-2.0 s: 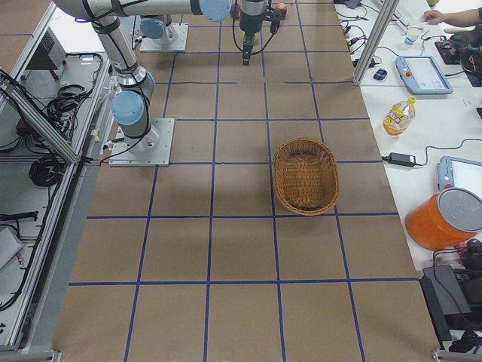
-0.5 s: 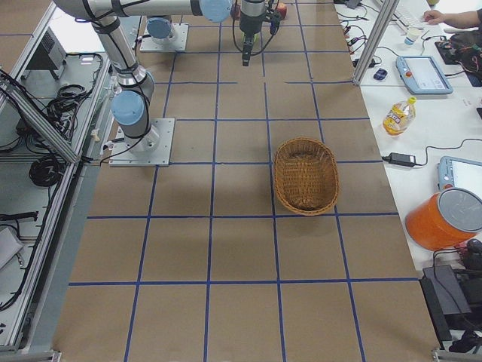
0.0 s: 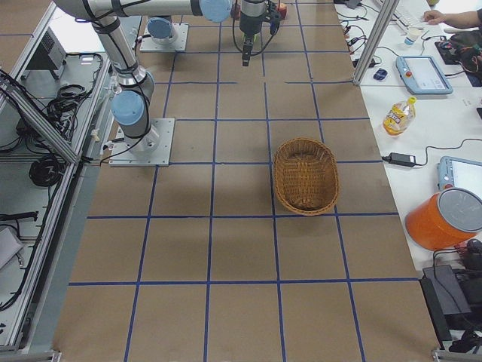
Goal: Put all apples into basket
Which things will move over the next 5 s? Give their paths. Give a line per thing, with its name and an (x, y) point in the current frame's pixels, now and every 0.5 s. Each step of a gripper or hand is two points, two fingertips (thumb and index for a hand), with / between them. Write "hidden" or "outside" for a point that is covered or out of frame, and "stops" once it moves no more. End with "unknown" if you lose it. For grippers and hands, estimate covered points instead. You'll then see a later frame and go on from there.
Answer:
green apple: (252, 37) (256, 36) (260, 36) (262, 46) (263, 65) (264, 74) stops
robot's left gripper: (252, 27)/(251, 36) (250, 32)/(249, 40) (255, 33)/(256, 41) (268, 43)/(272, 50) (263, 66)/(268, 75) (263, 70)/(268, 79) (267, 51)/(273, 61) (267, 16)/(269, 26) outside/(264, 6) outside/(278, 3) outside/(279, 8)
robot's right gripper: (248, 50)/(245, 66) (249, 50)/(246, 66) (249, 50)/(247, 66) (249, 51)/(247, 66) (250, 52)/(247, 67) (251, 53)/(248, 69) (255, 63)/(253, 78) (266, 60)/(264, 75) (269, 57)/(268, 70) (269, 59)/(267, 72) (267, 64)/(265, 76)

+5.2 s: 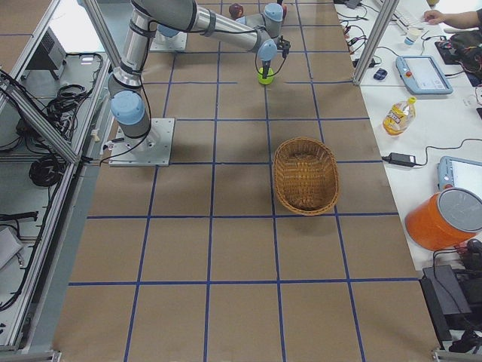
green apple: (265, 76) (268, 73) (271, 71) (275, 79) (286, 114) (296, 150) (303, 177) (303, 185) (302, 193) stops
red apple: (280, 11) hidden hidden hidden hidden hidden (260, 74) stops
robot's left gripper: (282, 1)/(279, 10) (281, 7)/(278, 16) (279, 10)/(278, 17) (278, 17)/(278, 24) (276, 39)/(278, 48) (264, 63)/(266, 72) (259, 66)/(261, 77) (266, 43)/(268, 55) (258, 7)/(256, 18) outside/(243, 2) outside/(236, 1)
robot's right gripper: (266, 66)/(264, 78) (265, 70)/(264, 82) (268, 69)/(267, 80) (278, 67)/(274, 78) (294, 98)/(291, 112) (300, 141)/(302, 157) (303, 174)/(308, 190) (303, 185)/(308, 202) (300, 187)/(306, 205) (295, 169)/(302, 188) (293, 118)/(297, 135)

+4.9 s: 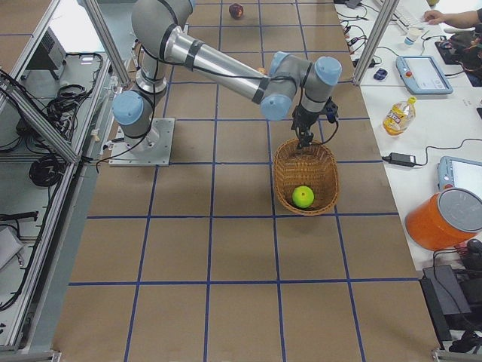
red apple: (260, 76) (260, 76) (260, 76) (260, 77) (260, 77) (260, 77) (266, 79) (276, 83) (286, 105) (294, 136) (300, 156)
dark purple apple: (236, 11) (236, 11) (236, 11) (236, 11) (239, 13) (244, 16) (249, 28) (257, 47) (260, 61) (263, 71) (264, 77)
robot's left gripper: outside (240, 1)/(232, 7) (240, 7)/(231, 12) (241, 10)/(234, 15) (245, 7)/(240, 12) (247, 10)/(244, 16) (249, 24)/(249, 32) (256, 43)/(257, 51) (265, 64)/(264, 73) (265, 71)/(265, 81) (267, 55)/(267, 65)
robot's right gripper: (293, 129)/(298, 147) (288, 84)/(288, 99) (275, 67)/(272, 80) (266, 64)/(263, 75) (264, 67)/(261, 78) (261, 70)/(258, 81) (261, 72)/(259, 81) (274, 72)/(271, 81) (289, 102)/(286, 114) (295, 133)/(296, 147) (300, 159)/(303, 173)

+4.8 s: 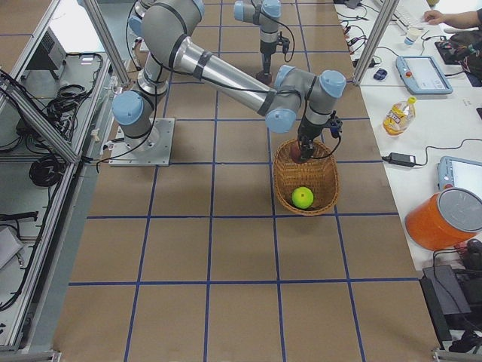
red apple: (299, 152) (300, 161) (301, 169) (302, 175) stops
robot's left gripper: (267, 66)/(266, 76) (264, 35)/(264, 45) (247, 4)/(246, 14) outside/(249, 1) outside stops
robot's right gripper: (298, 148)/(301, 162) (299, 164)/(302, 179) (298, 167)/(301, 181) (298, 156)/(301, 174) (294, 110)/(294, 126) (282, 71)/(281, 85) (274, 60)/(272, 73) (269, 65)/(268, 78) (266, 70)/(265, 83) (265, 72)/(264, 85) (269, 70)/(267, 81)

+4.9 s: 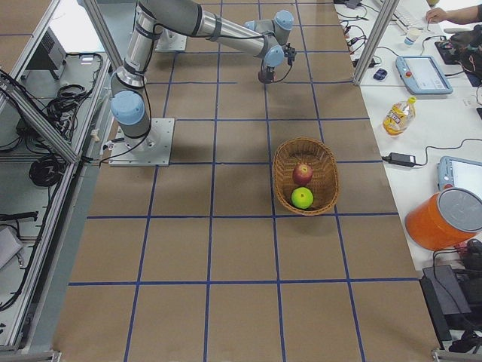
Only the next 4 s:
dark purple apple: (266, 75) (276, 96) (286, 116) (295, 135) (298, 147) (295, 151) stops
human hand: (432, 21)/(427, 22) (433, 23)/(428, 23) (434, 25)/(429, 24) (437, 29)/(431, 28) stops
robot's right gripper: (268, 71)/(267, 82) (277, 74)/(275, 85) (288, 111)/(288, 125) (301, 136)/(303, 149) (299, 142)/(301, 156) (297, 146)/(299, 161) (294, 136)/(296, 154) (290, 91)/(291, 108) (263, 63)/(264, 79)

